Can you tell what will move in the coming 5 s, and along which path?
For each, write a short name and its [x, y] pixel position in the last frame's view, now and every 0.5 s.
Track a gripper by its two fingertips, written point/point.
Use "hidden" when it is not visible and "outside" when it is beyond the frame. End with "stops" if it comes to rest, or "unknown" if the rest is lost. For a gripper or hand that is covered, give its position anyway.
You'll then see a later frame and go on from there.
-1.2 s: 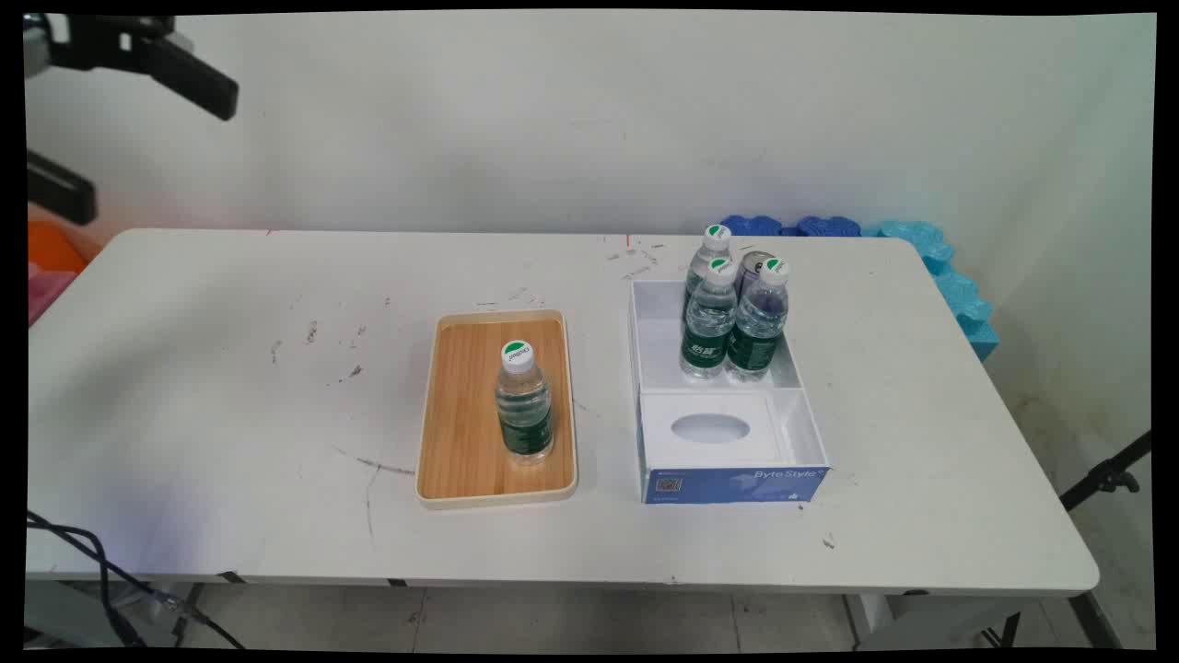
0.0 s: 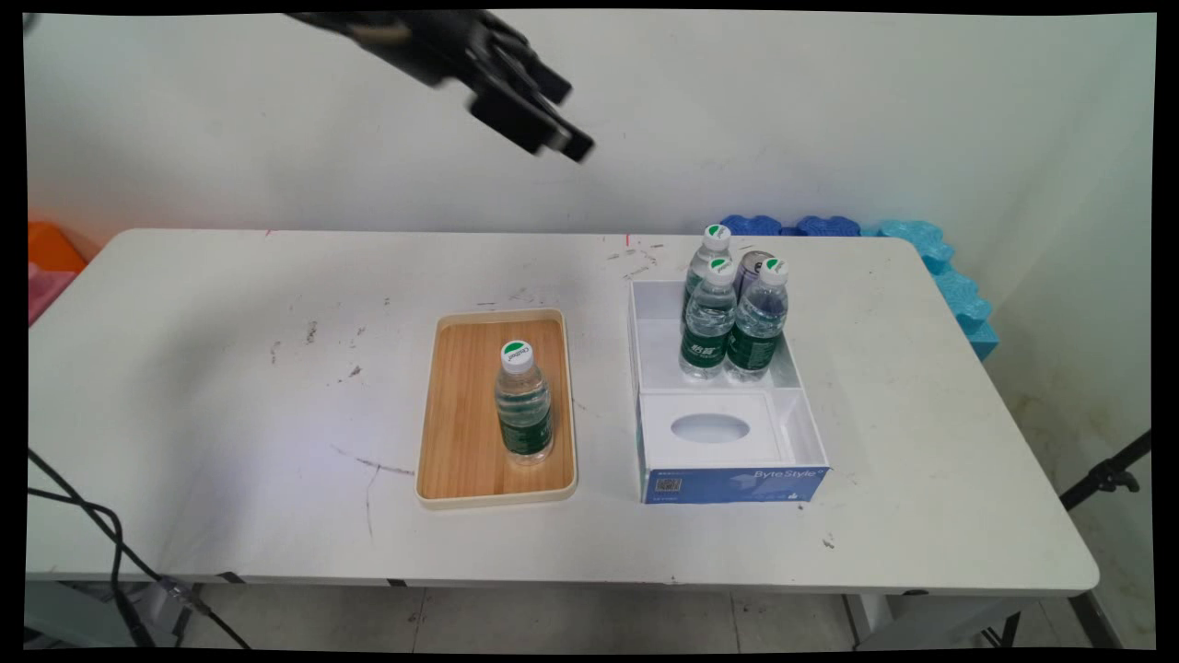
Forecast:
green-labelled water bottle: [707, 322] [707, 322] [707, 322] [707, 322] [707, 322] [710, 321] [704, 302] [682, 259] [620, 210] [560, 205] [526, 245]
black robot gripper: [586, 151]/[566, 92] [638, 237]/[621, 199] [678, 300]/[663, 272] [703, 322]/[686, 290] [720, 330]/[705, 296] [725, 333]/[713, 300] [720, 315]/[710, 286] [696, 275]/[689, 246] [619, 228]/[629, 200] [554, 221]/[570, 194] [520, 261]/[536, 233]

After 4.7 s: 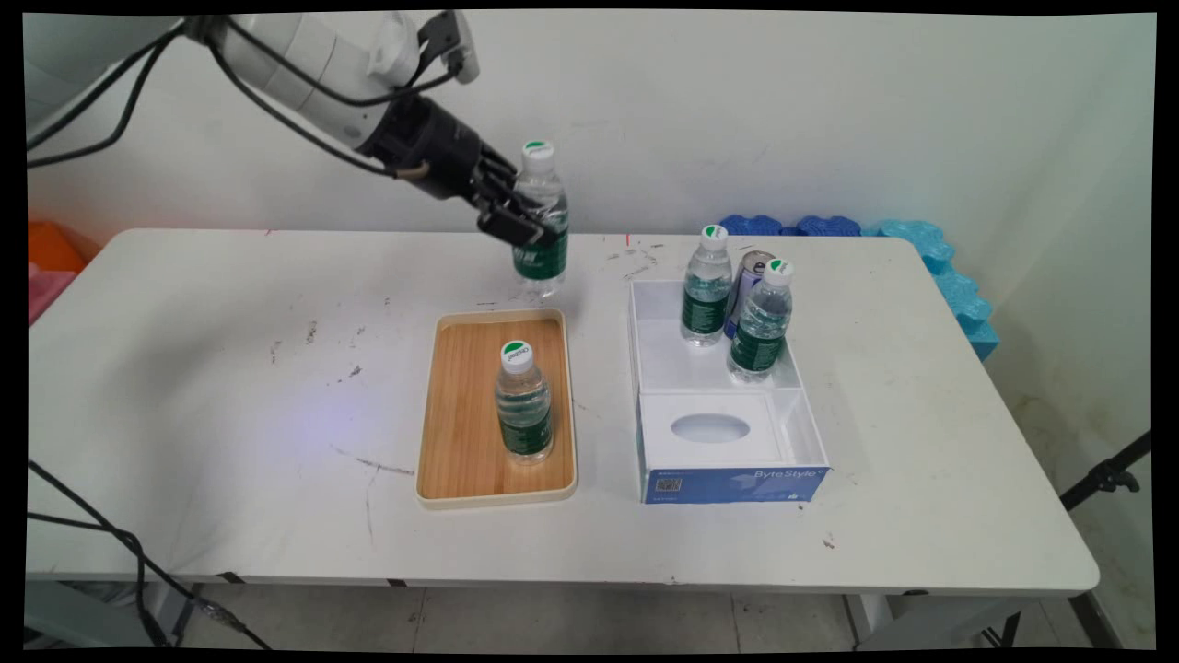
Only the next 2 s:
green-labelled water bottle: [538, 223] [517, 263] [505, 287] [516, 291] [527, 294]
black robot gripper: [534, 238]/[549, 212] [508, 280]/[526, 250] [497, 306]/[516, 276] [509, 307]/[526, 278] [520, 307]/[536, 280]

